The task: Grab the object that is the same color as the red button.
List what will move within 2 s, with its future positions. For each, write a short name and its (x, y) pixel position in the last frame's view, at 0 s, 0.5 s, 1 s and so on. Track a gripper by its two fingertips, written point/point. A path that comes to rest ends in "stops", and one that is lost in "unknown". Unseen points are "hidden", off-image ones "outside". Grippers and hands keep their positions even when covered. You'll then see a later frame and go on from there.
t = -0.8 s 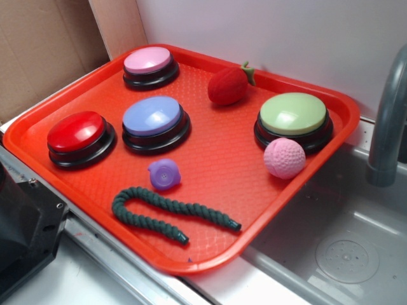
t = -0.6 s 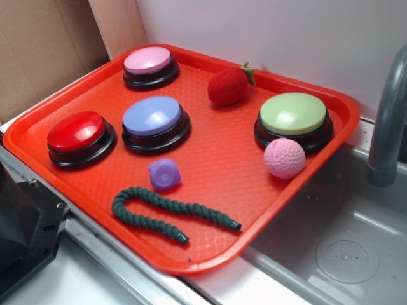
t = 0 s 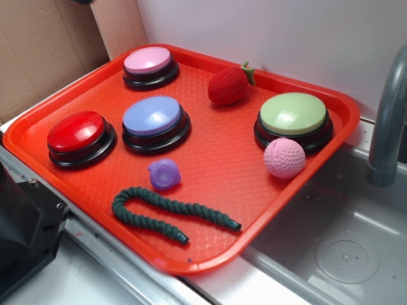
robot's right gripper: outside (154, 19)/(203, 29) (196, 50)/(241, 58) (211, 68)/(253, 75) (216, 83)/(252, 89)

